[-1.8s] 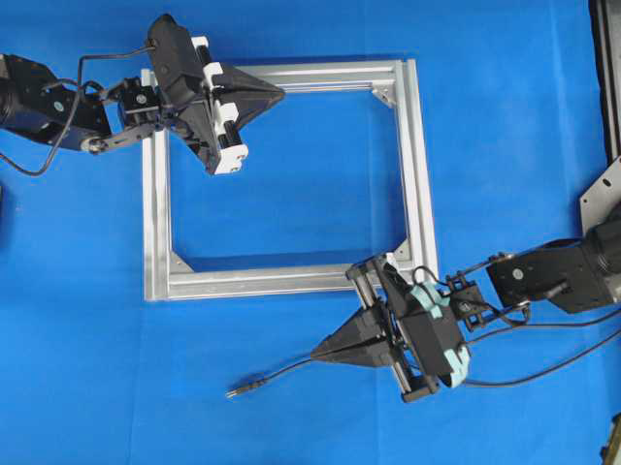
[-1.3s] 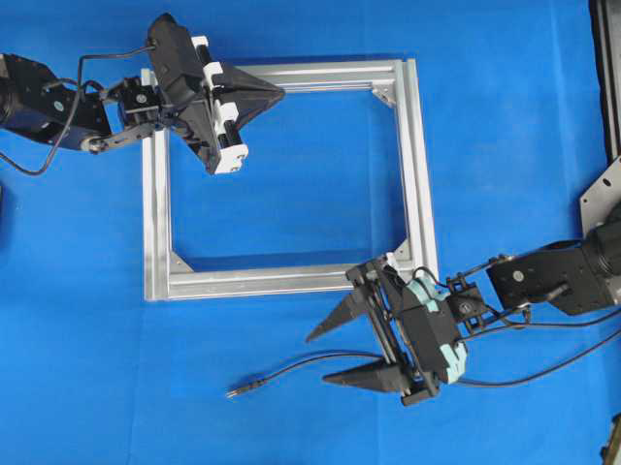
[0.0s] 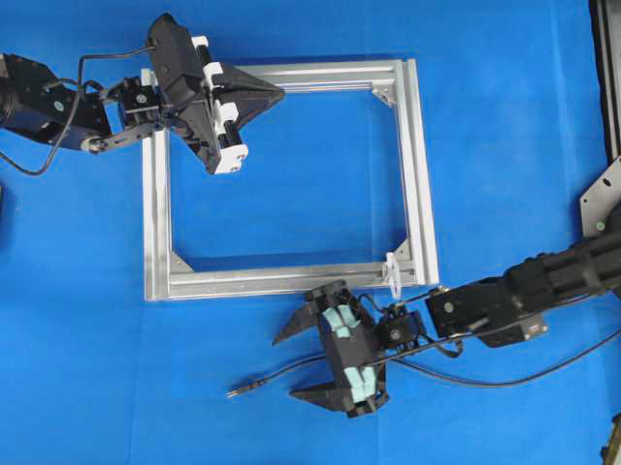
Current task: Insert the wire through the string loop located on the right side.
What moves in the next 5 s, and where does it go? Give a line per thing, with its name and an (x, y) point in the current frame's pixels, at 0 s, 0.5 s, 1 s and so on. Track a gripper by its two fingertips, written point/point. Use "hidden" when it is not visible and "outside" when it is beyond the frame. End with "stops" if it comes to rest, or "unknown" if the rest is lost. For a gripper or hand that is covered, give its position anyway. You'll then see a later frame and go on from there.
black wire with plug: (423, 372) (423, 372) (423, 372) (423, 371) (423, 367) (424, 366) (424, 366) (425, 366) (458, 347) (490, 327) (513, 306)
robot's right gripper: (288, 401)/(272, 341) (281, 397)/(268, 348) (277, 373)/(277, 372) (277, 373)/(277, 372) (282, 374)/(282, 372) (283, 374)/(283, 373) (283, 374)/(283, 373) (284, 374)/(284, 372) (328, 368)/(328, 367) (427, 337)/(426, 336) (473, 318)/(472, 317)

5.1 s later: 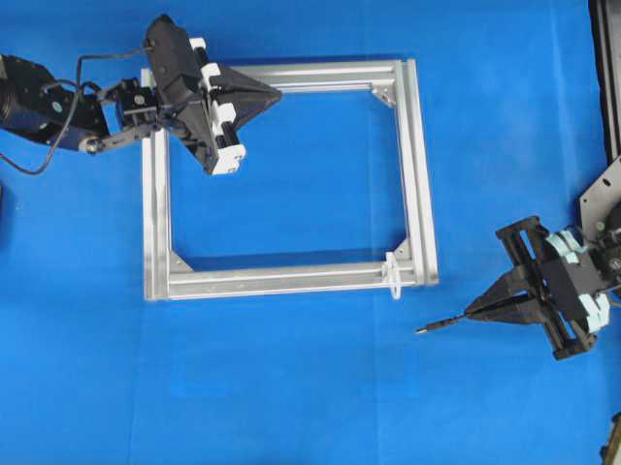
black wire with plug: (517, 302) (513, 277) (510, 261) (509, 260) (509, 260) (509, 260) (500, 266) (492, 272) (483, 278) stops
robot's left gripper: (279, 97)/(280, 101) (278, 98)/(280, 101) (278, 97)/(280, 101) (278, 98)/(280, 102) (279, 97)/(280, 101) (279, 97)/(280, 101) (278, 98)/(280, 102) (278, 98)/(280, 102) (278, 98)/(280, 101) (288, 149)/(288, 153) (285, 264)/(285, 269)
robot's right gripper: (472, 318)/(472, 317) (464, 291)/(464, 290) (459, 271)/(458, 270) (458, 270)/(458, 268) (458, 270)/(458, 268) (457, 270)/(457, 268) (450, 271)/(450, 270) (406, 280)/(406, 278) stops

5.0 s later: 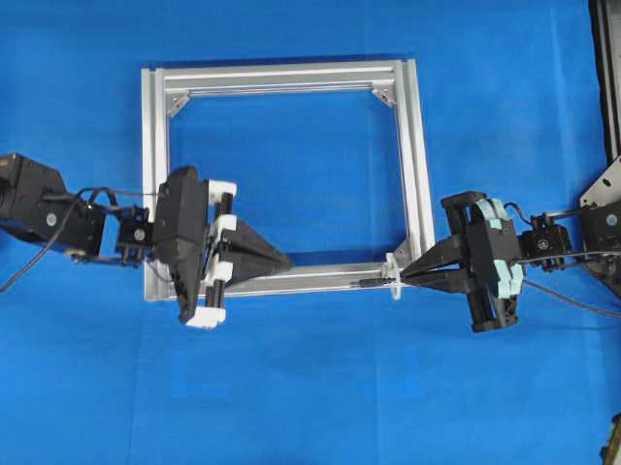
robot's left gripper: (285, 264)/(285, 268) (312, 276)/(312, 281) (378, 278)/(378, 282) (379, 273)/(379, 279) (378, 257)/(375, 325) (377, 255)/(374, 321) (377, 261)/(375, 324) (377, 261)/(375, 324) (377, 266)/(375, 321) (376, 285)/(376, 294) (376, 285)/(376, 294)
robot's right gripper: (405, 280)/(404, 279) (404, 280)/(404, 279) (405, 280)/(404, 278) (405, 280)/(404, 279) (404, 280)/(404, 278) (405, 280)/(404, 278) (404, 280)/(404, 279) (405, 280)/(404, 278) (404, 280)/(404, 278) (406, 281)/(405, 279) (410, 308)/(401, 252)

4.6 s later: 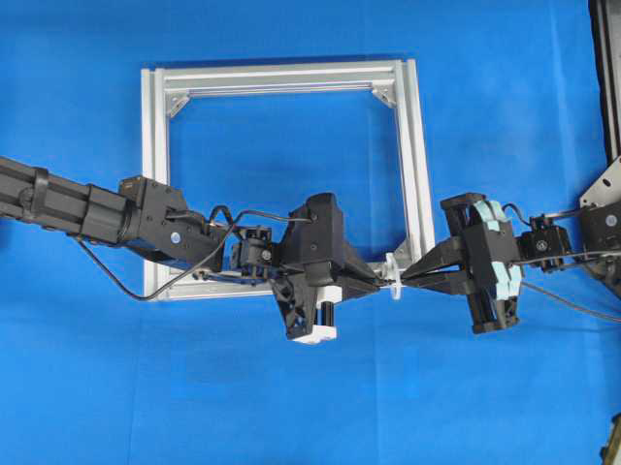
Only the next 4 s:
black wire with plug: (483, 280) (478, 280) (461, 281) (419, 289) (388, 292) (390, 284) stops
robot's left gripper: (376, 285)/(376, 294) (376, 285)/(376, 294) (332, 279)/(331, 288) (222, 276)/(220, 286) (174, 289)/(171, 299) (174, 261)/(163, 308) (178, 246)/(167, 305) (201, 242)/(189, 305) (204, 238)/(192, 301)
robot's right gripper: (406, 281)/(405, 279) (411, 312)/(400, 247) (414, 311)/(403, 248) (414, 311)/(403, 248) (414, 311)/(403, 248) (415, 311)/(404, 247) (416, 311)/(405, 247) (428, 296)/(418, 230) (432, 293)/(422, 226)

